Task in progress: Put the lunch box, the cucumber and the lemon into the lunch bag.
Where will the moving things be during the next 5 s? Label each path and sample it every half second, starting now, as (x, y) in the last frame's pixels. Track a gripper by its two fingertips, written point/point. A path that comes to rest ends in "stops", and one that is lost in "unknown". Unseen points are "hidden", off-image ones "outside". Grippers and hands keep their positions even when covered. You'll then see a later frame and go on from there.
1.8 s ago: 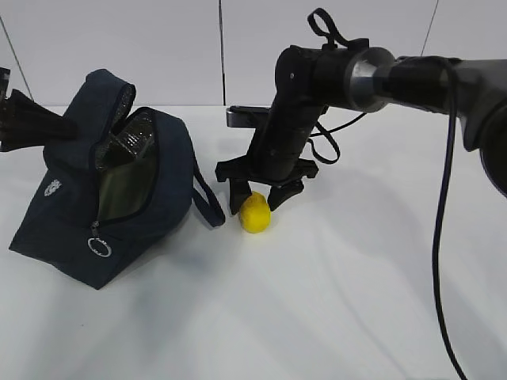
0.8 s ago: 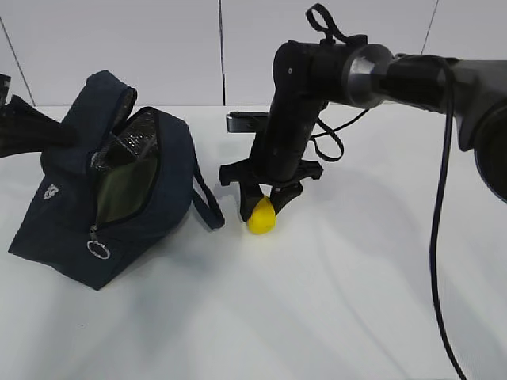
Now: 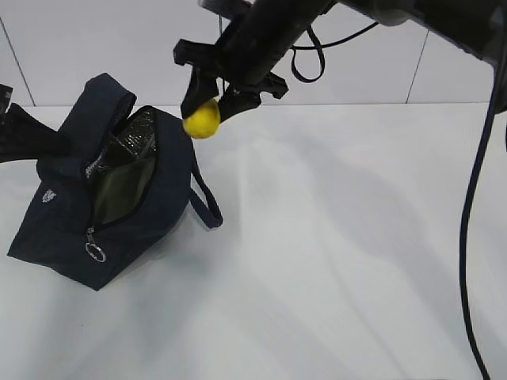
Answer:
yellow lemon: (201, 119) (146, 134) (125, 171) hidden hidden hidden hidden hidden hidden hidden hidden
navy lunch bag: (108, 187) (109, 186) (109, 186) (109, 186) (109, 186) (109, 186) (109, 186) (109, 186) (116, 185) (168, 173) (234, 159)
green lunch box: (124, 192) (125, 192) (125, 192) (125, 192) (125, 192) (125, 192) (126, 192) (127, 192) (135, 190) (181, 180) (240, 167)
robot's left gripper: (70, 151)/(71, 151) (74, 142)/(74, 141) (75, 140)/(75, 139) (75, 140)/(75, 139) (75, 140)/(75, 139) (75, 140)/(75, 139) (75, 140)/(75, 139) (75, 140)/(75, 139) (80, 146)/(81, 145) (161, 110)/(161, 109) (231, 109)/(232, 108)
robot's right gripper: (180, 111)/(204, 118) (129, 127)/(154, 139) (128, 146)/(158, 160) (124, 145)/(157, 159) (170, 122)/(203, 127) (176, 163)/(208, 167) (166, 184)/(198, 190) (171, 184)/(186, 188) (182, 185)/(183, 185) (236, 124)/(236, 124) (286, 128)/(286, 128)

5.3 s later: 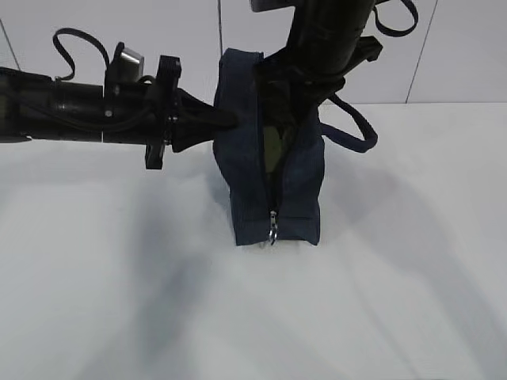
navy lunch bag: (271, 150) (270, 163) (264, 168) (265, 171) (267, 173) stops
green lunch box: (273, 161) (272, 170) (269, 174) hidden (273, 176) hidden hidden hidden hidden hidden hidden
robot's left gripper: (237, 127)/(237, 126) (242, 130)/(242, 129) (240, 131)/(240, 129) (239, 135)/(240, 134) (239, 142)/(239, 141) (239, 150)/(245, 135) (238, 140)/(245, 120) (198, 143)/(212, 129) (135, 124)/(150, 118) (100, 58)/(118, 50) (109, 55)/(127, 51)
robot's right gripper: (296, 114)/(296, 114) (294, 129)/(294, 129) (283, 140)/(283, 140) (272, 135)/(283, 132) (256, 112)/(290, 104) (258, 30)/(291, 26) outside (380, 56)/(408, 47) (384, 106)/(411, 96) (374, 182)/(397, 171) (338, 205)/(359, 193)

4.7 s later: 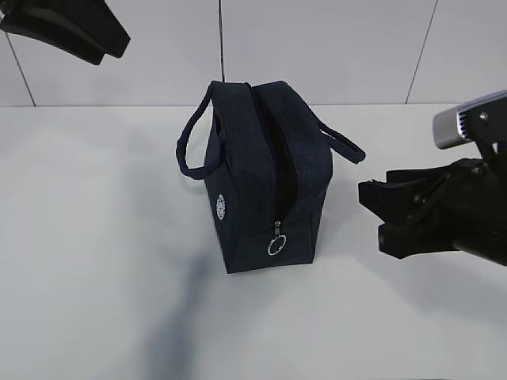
robot's left gripper: (109, 56)/(126, 50) (105, 47)/(123, 43) stops
robot's right gripper: (359, 197)/(381, 187) (323, 238)/(343, 225) (295, 259)/(313, 246) (295, 277)/(311, 263) (300, 268)/(319, 256) (297, 274)/(317, 261) (308, 262)/(328, 254) (292, 269)/(312, 257) (272, 259)/(291, 246) (267, 260)/(285, 247) (260, 261)/(277, 248)

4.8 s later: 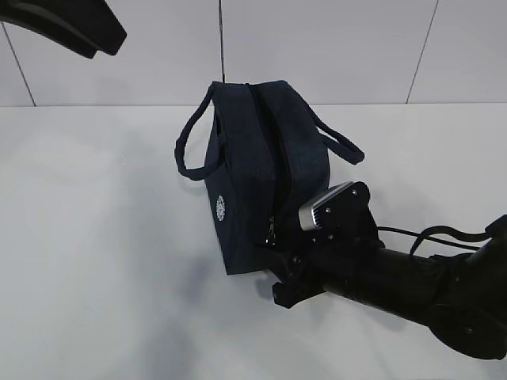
navy lunch bag: (267, 176) (267, 174) (266, 173) (266, 172) (266, 172) (265, 172) (265, 172) (265, 172) (265, 171) (263, 168) (257, 163)
robot's right gripper: (259, 256)/(277, 242) (255, 250)/(273, 237) (259, 242)/(274, 232) (261, 240)/(273, 232) (265, 237)/(268, 236) (259, 239)/(259, 239) (269, 259)/(275, 254) (258, 265)/(282, 246) (247, 262)/(269, 241) (238, 245)/(261, 226) (231, 243)/(254, 223)

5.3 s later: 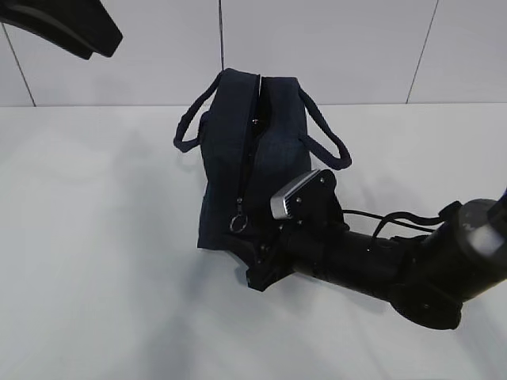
robot's left gripper: (97, 49)/(115, 47) (103, 57)/(120, 55) stops
robot's right gripper: (227, 241)/(250, 221) (211, 256)/(231, 234) (221, 254)/(243, 235) (230, 264)/(252, 245) (218, 252)/(240, 232) (208, 237)/(230, 218) (213, 231)/(227, 220) (219, 234)/(229, 226) (224, 227)/(229, 223) (228, 226)/(228, 226) (226, 219)/(226, 219)

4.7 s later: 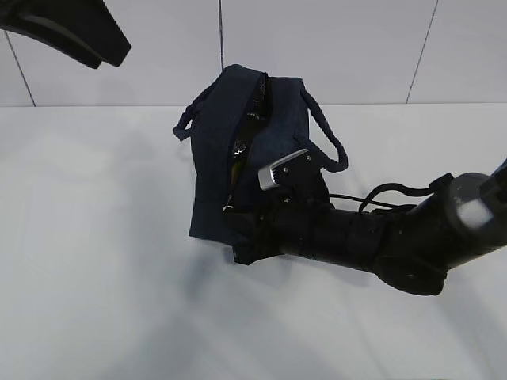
navy lunch bag: (251, 158) (251, 158) (251, 158) (250, 157) (247, 154) (244, 152) stops
robot's left gripper: (105, 57)/(123, 55) (105, 57)/(123, 55) (105, 57)/(123, 55) (107, 57)/(124, 55) (104, 60)/(121, 58) (99, 76)/(117, 77) (107, 158)/(122, 163) (156, 153)/(175, 163) (191, 152)/(210, 163) (211, 160)/(212, 161) (212, 172)/(212, 172)
robot's right gripper: (227, 220)/(227, 220) (225, 213)/(225, 213) (228, 201)/(228, 201) (229, 177)/(229, 177) (227, 135)/(227, 135) (228, 100)/(228, 100) (234, 87)/(234, 87) (236, 89)/(236, 89) (240, 90)/(240, 90) (240, 89)/(240, 89) (251, 70)/(251, 70)

